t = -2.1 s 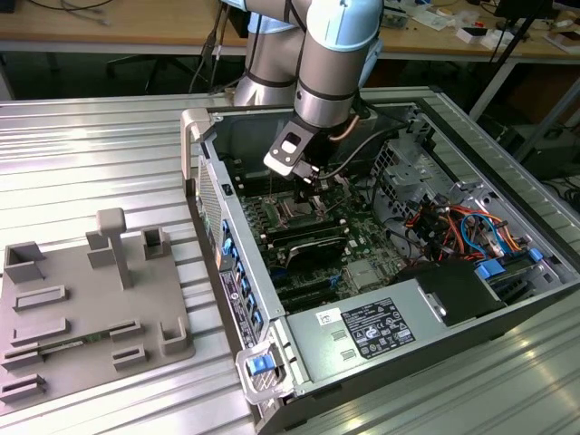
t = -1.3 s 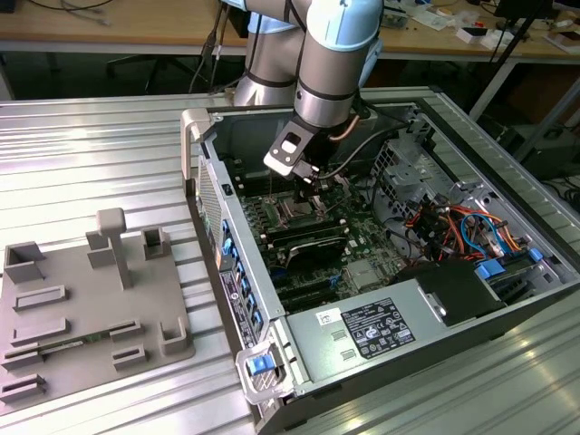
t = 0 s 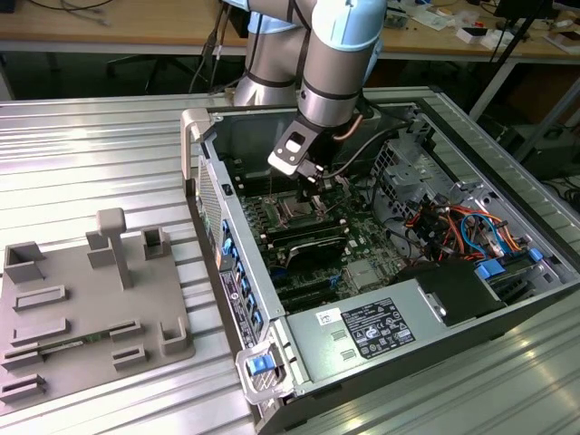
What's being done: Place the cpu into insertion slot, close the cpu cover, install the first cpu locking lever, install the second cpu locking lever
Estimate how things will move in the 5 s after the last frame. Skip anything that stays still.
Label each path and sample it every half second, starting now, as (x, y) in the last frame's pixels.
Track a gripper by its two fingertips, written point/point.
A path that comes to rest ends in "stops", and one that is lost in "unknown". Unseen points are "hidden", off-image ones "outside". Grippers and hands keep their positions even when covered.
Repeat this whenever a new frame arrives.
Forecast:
gripper: (304, 198)/(304, 198) (305, 197)/(304, 197) (307, 192)/(306, 191) (308, 187)/(308, 187) (308, 187)/(308, 187) (309, 187)/(309, 187) (311, 187)/(311, 187) stops

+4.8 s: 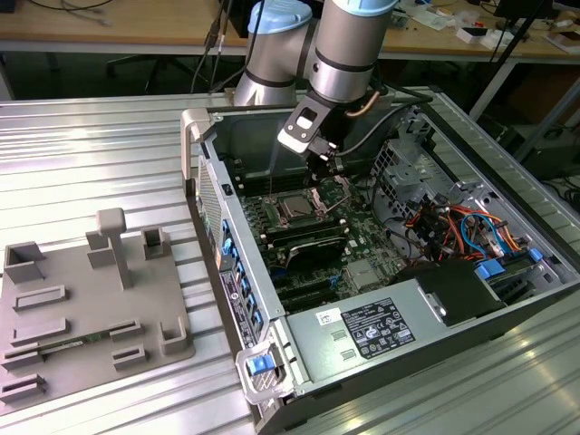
gripper: (313, 183)/(312, 183) (313, 183)/(312, 183) (316, 183)/(316, 183) (320, 182)/(320, 182) (322, 179)/(322, 179) (329, 178)/(329, 177) (332, 176)/(332, 176) (335, 172)/(334, 172) (339, 169)/(339, 169) (347, 168)/(347, 167) (353, 166)/(353, 166)

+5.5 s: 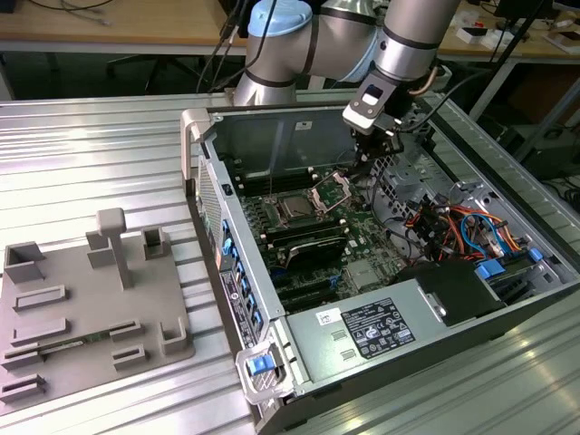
gripper: (360, 165)/(360, 165) (360, 168)/(360, 167) (359, 172)/(359, 172) (359, 176)/(358, 175) (356, 181)/(356, 181) (354, 183)/(354, 183) (350, 184)/(350, 184) (347, 184)/(347, 184) (343, 185)/(343, 185) stops

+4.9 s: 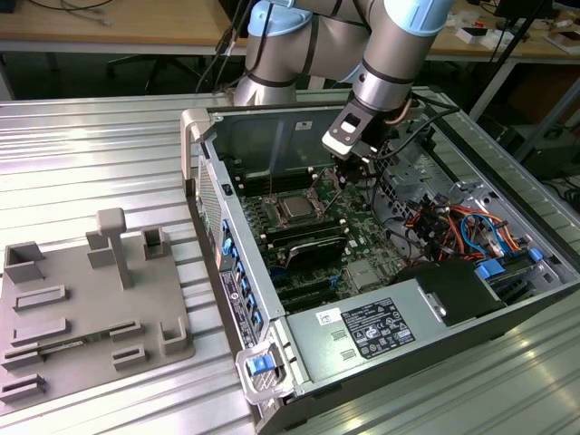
metal cpu socket cover: (325, 190) (325, 190) (324, 190) (324, 190) (322, 190) (321, 190) (319, 190) (314, 195) (301, 205) stops
gripper: (339, 185)/(338, 185) (338, 185)/(338, 185) (338, 186)/(338, 185) (336, 186)/(336, 186) (334, 186)/(334, 186) (332, 187)/(331, 186) (330, 187)/(329, 187) (327, 187)/(327, 187) (308, 191)/(307, 191) (300, 193)/(299, 193) (291, 197)/(291, 196)

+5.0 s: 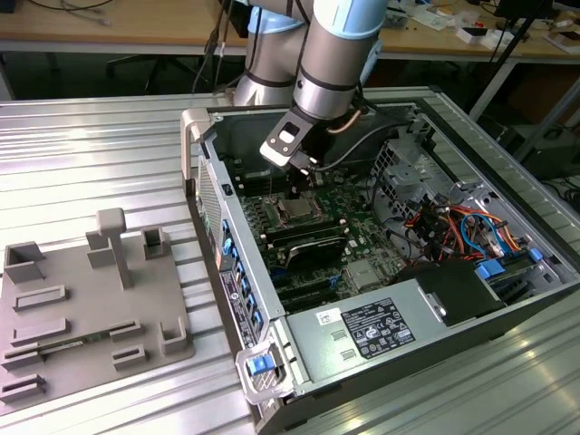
gripper: (291, 197)/(291, 196) (288, 202)/(288, 202) (287, 206)/(287, 206) (287, 206)/(287, 206) (284, 205)/(284, 205) (282, 206)/(282, 206) (282, 206)/(282, 206) (285, 205)/(285, 204) (294, 203)/(294, 203) stops

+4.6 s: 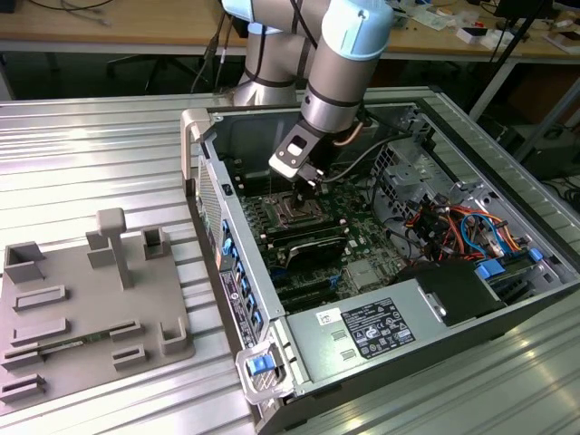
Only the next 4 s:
gripper: (298, 202)/(298, 202) (298, 202)/(298, 202) (299, 202)/(298, 202) (299, 202)/(299, 202) (300, 197)/(300, 197) (302, 191)/(302, 191) stops

